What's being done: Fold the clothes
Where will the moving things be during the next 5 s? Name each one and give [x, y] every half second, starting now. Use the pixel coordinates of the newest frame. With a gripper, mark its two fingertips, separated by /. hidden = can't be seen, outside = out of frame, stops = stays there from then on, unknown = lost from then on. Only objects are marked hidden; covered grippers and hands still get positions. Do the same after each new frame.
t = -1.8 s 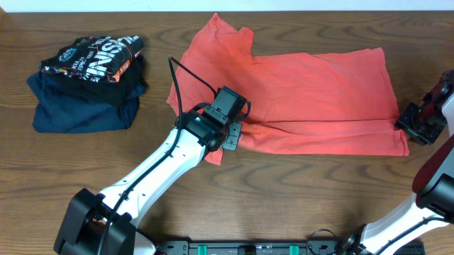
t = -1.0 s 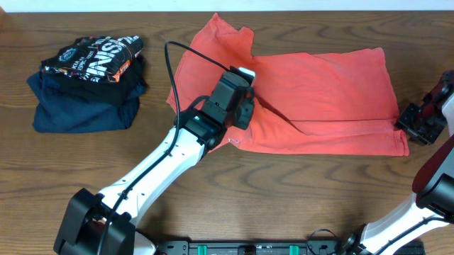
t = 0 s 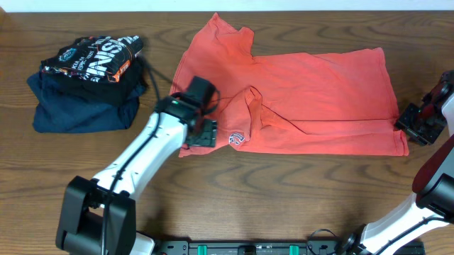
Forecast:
coral red T-shirt: [282, 98] [282, 98] [282, 98] [278, 100] [273, 102] [269, 104] stops
robot's left gripper: [180, 137]/[207, 139] [168, 148]/[200, 144] [177, 148]/[195, 146] [177, 150]/[177, 150] [156, 150]/[156, 150] [147, 160]/[159, 158] stops
robot's right gripper: [396, 130]/[409, 139] [396, 130]/[409, 140] [396, 130]/[409, 140] [396, 130]/[409, 140] [397, 131]/[410, 140] [394, 129]/[408, 139] [383, 123]/[397, 132] [380, 128]/[394, 136] [387, 132]/[391, 134] [385, 121]/[385, 121] [383, 112]/[383, 112]

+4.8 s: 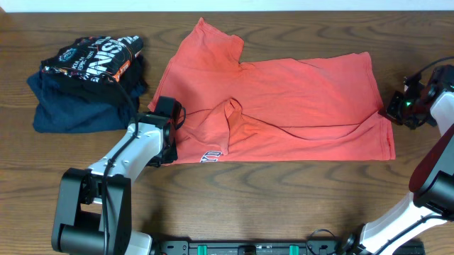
robot's left gripper: [146, 160]/[159, 158] [146, 161]/[159, 159] [144, 165]/[157, 164] [135, 158]/[163, 153] [170, 118]/[203, 118] [201, 111]/[231, 116] [209, 106]/[236, 111] [220, 111]/[227, 112] [206, 108]/[207, 108] [199, 110]/[200, 110] [194, 117]/[199, 118]
robot's right gripper: [380, 112]/[380, 112] [390, 115]/[390, 115] [393, 112]/[393, 112] [391, 110]/[391, 110] [391, 113]/[391, 113] [391, 113]/[391, 113] [391, 115]/[391, 115] [391, 115]/[391, 115] [392, 116]/[392, 116] [392, 113]/[393, 114] [390, 112]/[392, 114]

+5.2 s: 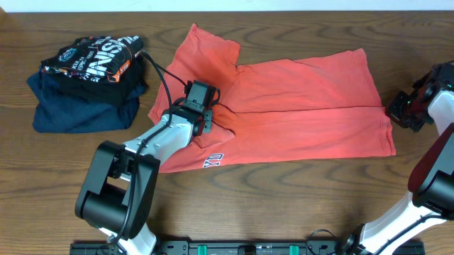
robot's left gripper: [183, 115]/[201, 117] [172, 115]/[192, 117] [200, 114]/[213, 115] [213, 111]/[225, 112] [209, 112]/[220, 113] [213, 114]/[214, 114] [243, 128]/[243, 128] [247, 129]/[247, 129] [224, 126]/[252, 130] [187, 130]/[217, 129] [176, 146]/[207, 143]
robot's right gripper: [388, 114]/[391, 117] [387, 114]/[392, 117] [388, 123]/[393, 126] [395, 120]/[400, 124] [394, 121]/[400, 124] [394, 122]/[400, 125] [395, 122]/[401, 126] [395, 123]/[401, 127] [394, 124]/[400, 128] [376, 119]/[383, 123] [365, 131]/[373, 136]

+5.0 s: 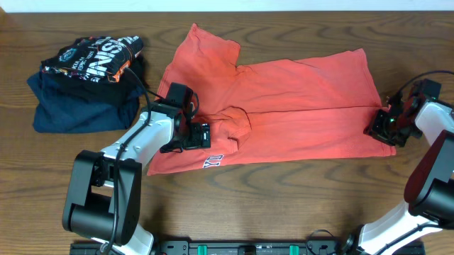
coral red T-shirt: [266, 106] [269, 111] [272, 117] [275, 122] stops
robot's left gripper: [176, 146]/[207, 143] [172, 152]/[203, 148] [170, 160]/[201, 156] [163, 179]/[195, 177] [166, 129]/[200, 129] [174, 52]/[207, 53] [171, 52]/[197, 50] [183, 63]/[205, 61] [198, 70]/[200, 70] [194, 70]/[202, 69] [193, 70]/[204, 69]
robot's right gripper: [365, 131]/[373, 136] [375, 146]/[380, 148] [390, 173]/[392, 175] [401, 185]/[402, 187] [409, 139]/[421, 153] [386, 128]/[401, 139] [379, 126]/[397, 137] [379, 127]/[397, 137] [382, 123]/[401, 133] [384, 92]/[403, 100] [360, 73]/[378, 79]

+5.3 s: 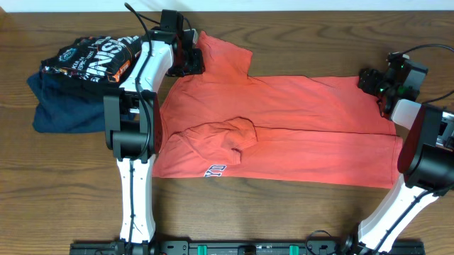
coral red T-shirt: [276, 123] [276, 123] [276, 123] [276, 123] [276, 123] [276, 123] [276, 123] [276, 123] [275, 124] [276, 129] [277, 141]
robot's left gripper: [193, 70]/[204, 69] [193, 70]/[204, 69] [193, 71]/[204, 69] [192, 71]/[203, 69] [192, 71]/[203, 70] [189, 71]/[206, 68] [186, 60]/[204, 57] [197, 59]/[198, 59] [198, 70]/[199, 70] [183, 70]/[183, 70] [180, 107]/[180, 107]
robot's right gripper: [362, 72]/[380, 79] [364, 71]/[382, 79] [373, 70]/[395, 80] [371, 76]/[391, 84] [375, 79]/[382, 82] [383, 85]/[383, 85] [383, 87]/[383, 87] [384, 87]/[384, 87] [384, 88]/[384, 88] [397, 87]/[397, 87] [401, 109]/[401, 109]

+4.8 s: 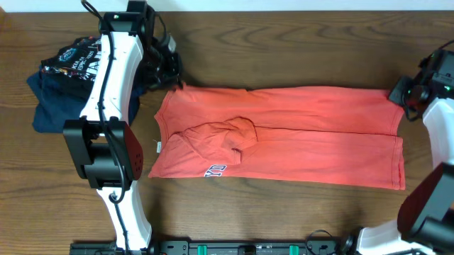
coral red T-shirt: [278, 135] [277, 149] [277, 153] stops
robot's left gripper: [181, 90]/[181, 90] [180, 109]/[180, 109] [177, 138]/[178, 138] [176, 152]/[177, 152] [176, 154]/[178, 153] [174, 154]/[179, 153] [180, 137]/[184, 136] [196, 137]/[200, 137] [200, 132]/[204, 133] [233, 130]/[237, 131] [239, 143]/[254, 145]
robot's right gripper: [402, 96]/[402, 96] [402, 128]/[402, 128] [414, 146]/[414, 146] [412, 154]/[412, 154] [413, 157]/[413, 157] [413, 157]/[413, 157] [415, 159]/[415, 159] [411, 157]/[422, 163] [396, 153]/[417, 164] [393, 159]/[419, 175] [382, 164]/[407, 180]

